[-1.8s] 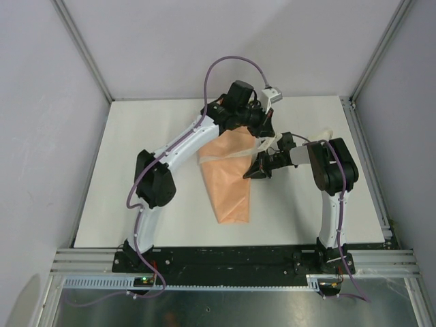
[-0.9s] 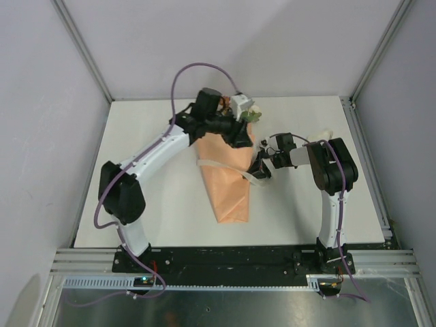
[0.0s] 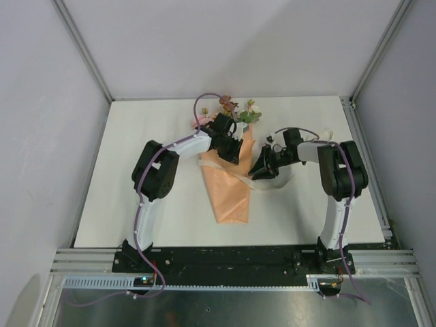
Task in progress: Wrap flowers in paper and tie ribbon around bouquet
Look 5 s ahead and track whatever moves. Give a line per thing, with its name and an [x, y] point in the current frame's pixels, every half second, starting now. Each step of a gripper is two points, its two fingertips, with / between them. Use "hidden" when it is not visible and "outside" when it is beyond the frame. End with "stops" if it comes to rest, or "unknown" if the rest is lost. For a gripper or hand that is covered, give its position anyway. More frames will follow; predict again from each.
cream ribbon: [259, 172] [259, 172] [259, 172] [260, 171] [262, 169] [262, 169] [262, 169] [262, 169] [260, 169] [256, 170] [249, 172]
robot's left gripper: [236, 163]/[238, 163] [237, 163]/[238, 164] [237, 163]/[238, 164] [237, 164]/[237, 164] [237, 164]/[237, 164] [237, 164]/[237, 164] [237, 164]/[237, 164] [237, 164]/[237, 164] [238, 164]/[238, 164] [241, 155]/[241, 155] [222, 145]/[228, 147]
robot's right gripper: [249, 174]/[252, 178] [272, 175]/[281, 170] [280, 197]/[284, 185] [290, 185]/[290, 185] [301, 188]/[303, 185] [311, 147]/[317, 145] [305, 149]/[313, 148] [303, 146]/[303, 146] [270, 129]/[270, 129] [244, 143]/[244, 143] [231, 171]/[231, 171]

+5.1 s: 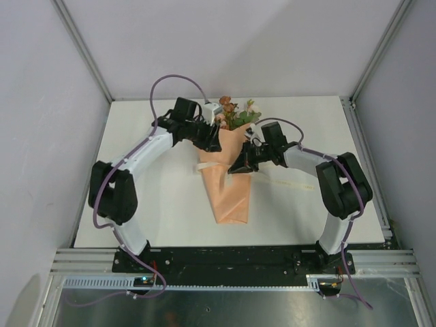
cream ribbon: [247, 172] [247, 172] [246, 172] [243, 171] [241, 170] [239, 170] [238, 170] [238, 168] stops
robot's left gripper: [215, 146]/[222, 150] [207, 160]/[213, 168] [215, 163]/[215, 163] [220, 174]/[220, 174] [213, 172]/[218, 178] [203, 153]/[207, 165] [214, 162]/[215, 175] [216, 164]/[216, 164] [213, 164]/[213, 164] stops
robot's right gripper: [229, 172]/[229, 172] [227, 173]/[227, 173] [224, 172]/[224, 172] [221, 166]/[221, 166] [218, 162]/[218, 162] [218, 163]/[218, 163] [219, 163]/[219, 163] [219, 163]/[220, 165] [240, 156]/[250, 169] [274, 166]/[289, 151] [288, 193]/[296, 181]

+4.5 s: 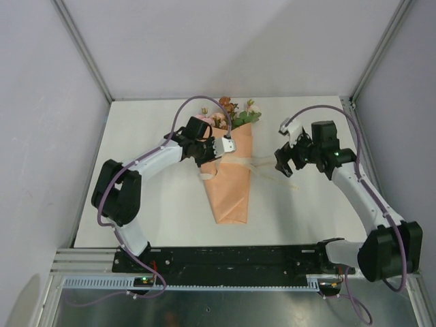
cream ribbon: [238, 166] [238, 166] [238, 166] [232, 164] [225, 162] [218, 159] [217, 160] [220, 162] [230, 164] stops
robot's left gripper: [212, 161]/[212, 161] [212, 160]/[212, 160] [212, 160]/[212, 160] [196, 157]/[196, 157] [154, 144]/[154, 144] [128, 144]/[128, 144] [123, 139]/[123, 139] [119, 149]/[129, 154] [163, 156]/[171, 167] [195, 174]/[199, 183] [197, 170]/[201, 179]
robot's right gripper: [276, 168]/[290, 153] [288, 193]/[296, 181] [292, 187]/[294, 184] [301, 187]/[301, 187] [314, 180]/[314, 180] [316, 165]/[316, 165] [315, 159]/[315, 159] [314, 179]/[323, 176] [282, 164]/[291, 158] [248, 186]/[261, 189] [241, 188]/[250, 192]

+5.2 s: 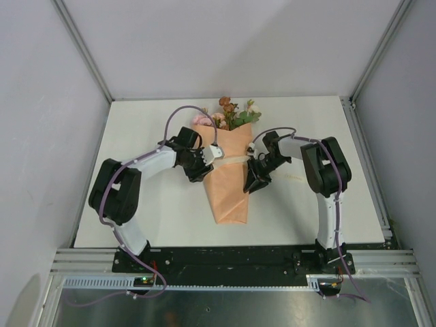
flower bouquet in peach paper: [228, 161] [228, 163] [228, 165] [228, 168] stops
cream ribbon: [230, 164] [230, 165] [230, 167] [229, 170] [228, 172] stops
robot's left gripper: [199, 171]/[202, 180] [201, 173]/[201, 173] [199, 159]/[199, 159] [177, 158]/[186, 172] [153, 137]/[169, 153] [143, 135]/[163, 142] [133, 141]/[154, 143] [132, 152]/[152, 149] [139, 165]/[159, 162] [141, 165]/[157, 163] [150, 162]/[150, 162]
robot's right gripper: [244, 191]/[247, 193] [246, 193]/[246, 193] [250, 202]/[250, 202] [255, 192]/[261, 194] [278, 166]/[290, 154] [288, 182]/[296, 170] [290, 188]/[294, 180] [293, 185]/[293, 185] [292, 189]/[292, 189] [292, 193]/[292, 193] [293, 193]/[293, 193]

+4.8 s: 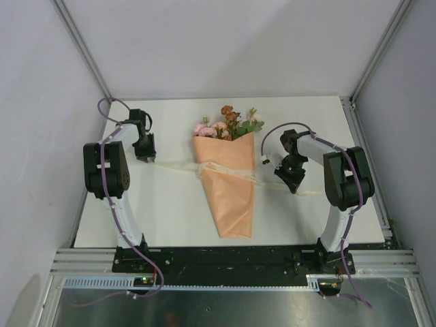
robot's left gripper: [147, 162]/[152, 161] [149, 165]/[150, 164] [143, 167]/[160, 166] [143, 167]/[162, 166] [148, 168]/[157, 167] [156, 171]/[156, 171] [151, 158]/[164, 164] [156, 165]/[161, 177] [156, 173]/[157, 174] [152, 169]/[152, 169] [128, 158]/[128, 158]
robot's right gripper: [293, 192]/[293, 192] [296, 194]/[296, 194] [295, 195]/[295, 195] [294, 191]/[294, 191] [294, 192]/[294, 192] [294, 192]/[294, 192] [294, 191]/[294, 191] [294, 189]/[294, 189] [295, 190]/[295, 190] [297, 189]/[297, 189] [314, 184]/[314, 184]

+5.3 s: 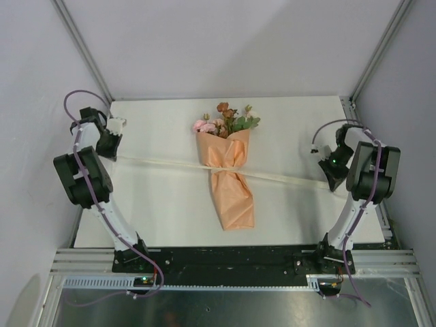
flower bouquet in peach paper: [228, 166] [228, 172] [229, 171] [232, 171] [236, 170] [237, 171] [232, 171] stops
cream ribbon: [225, 171] [227, 180] [227, 179] [230, 179] [233, 179] [234, 179] [230, 179] stops
robot's left gripper: [115, 160]/[115, 160] [108, 165]/[108, 165] [105, 162]/[105, 162] [96, 160]/[96, 160] [139, 152]/[153, 166] [179, 171]/[184, 190] [183, 174]/[186, 192] [181, 172]/[183, 187] [174, 170]/[177, 183] [175, 178]/[175, 178] [180, 170]/[181, 171]
robot's right gripper: [333, 191]/[333, 191] [348, 209]/[348, 209] [351, 204]/[351, 204] [352, 191]/[352, 191] [323, 184]/[334, 179] [277, 193]/[283, 185] [252, 205]/[257, 199] [256, 196]/[262, 191] [273, 189]/[281, 186] [279, 189]/[286, 185] [278, 184]/[285, 181]

